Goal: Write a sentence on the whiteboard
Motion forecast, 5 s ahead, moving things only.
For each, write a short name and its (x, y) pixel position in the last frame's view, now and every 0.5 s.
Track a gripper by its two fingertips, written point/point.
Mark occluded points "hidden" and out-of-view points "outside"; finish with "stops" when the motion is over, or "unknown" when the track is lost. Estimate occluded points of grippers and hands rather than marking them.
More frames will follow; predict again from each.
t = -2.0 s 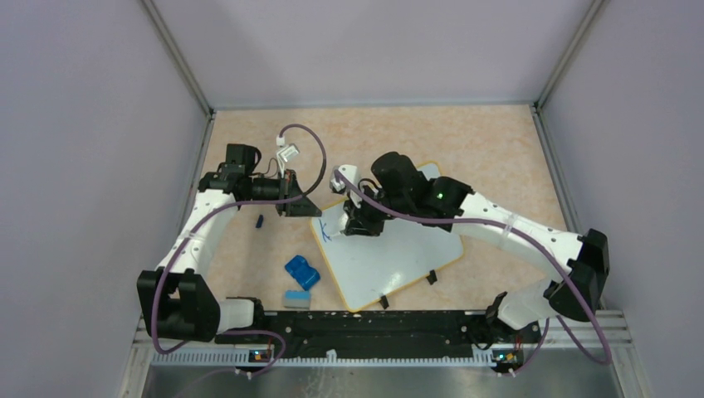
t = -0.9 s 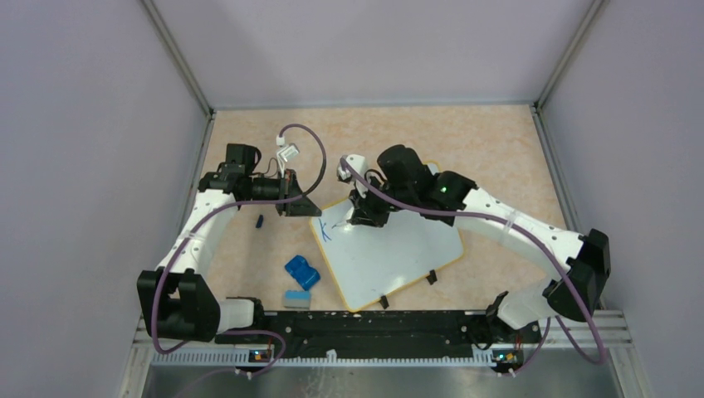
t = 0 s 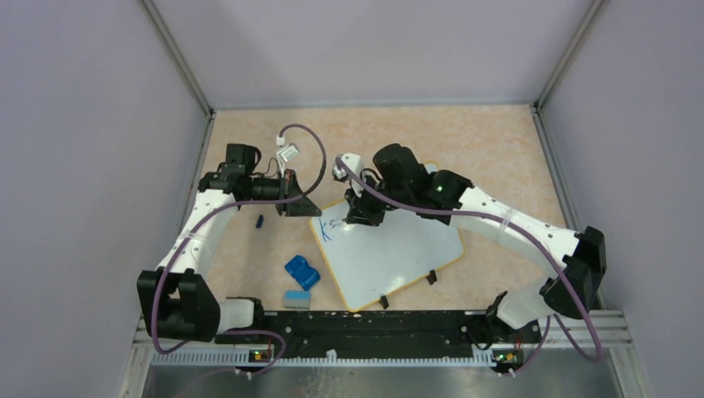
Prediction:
robot's right gripper: (347, 218)/(348, 218) (350, 224)/(351, 224) (357, 226)/(358, 225) (355, 220)/(356, 219) (357, 216)/(358, 215) (358, 215)/(359, 214) (357, 213)/(358, 213) (356, 211)/(356, 210) (354, 214)/(355, 214) (356, 221)/(356, 220) (361, 224)/(361, 223)

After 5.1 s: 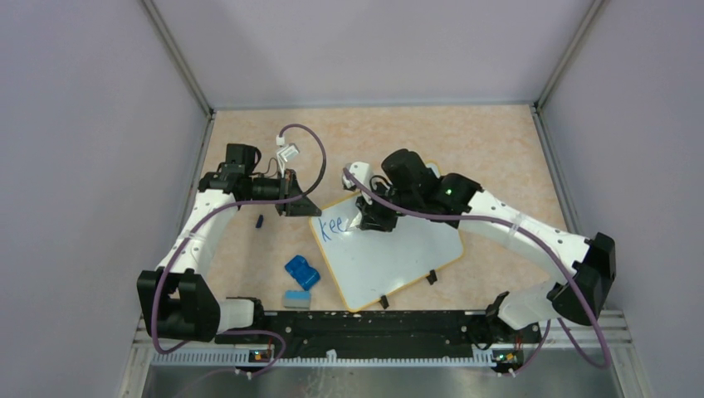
white marker pen: (361, 221) (361, 209) (360, 210) (362, 208) (362, 209) (364, 216) (364, 215) (363, 213) stops
robot's right gripper: (362, 224)/(362, 223) (361, 210)/(361, 209) (359, 210)/(359, 210) (361, 207)/(361, 206) (361, 207)/(361, 207) (364, 218)/(364, 217) (362, 235)/(362, 235) (362, 214)/(362, 213) (362, 213)/(362, 212) (364, 207)/(364, 206) (366, 209)/(366, 208)

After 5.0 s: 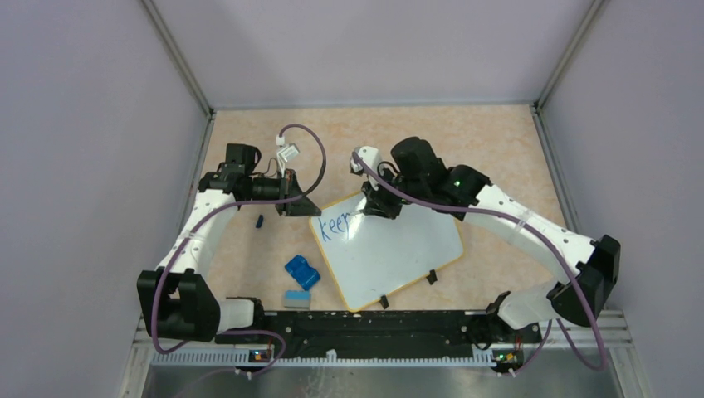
white marker pen: (365, 208) (367, 213) (365, 215) (366, 214) (372, 207) (375, 202) (375, 200) (377, 207) stops
robot's right gripper: (366, 209)/(366, 208) (368, 216)/(368, 215) (364, 220)/(365, 220) (368, 212)/(368, 211) (377, 202)/(377, 202) (376, 200)/(377, 200) (375, 201)/(376, 200) (377, 208)/(377, 208) (380, 215)/(380, 215) (380, 212)/(380, 212) (380, 209)/(380, 208)

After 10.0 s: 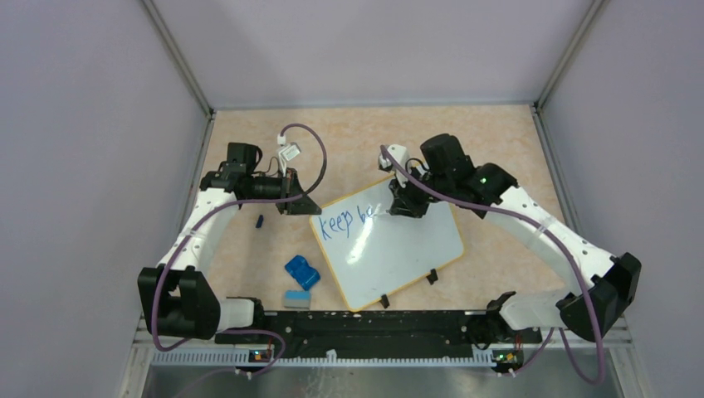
robot's right gripper: (391, 209)/(391, 209) (392, 196)/(393, 195) (390, 193)/(390, 193) (389, 194)/(389, 193) (392, 204)/(392, 204) (396, 208)/(396, 208) (394, 203)/(395, 202) stops

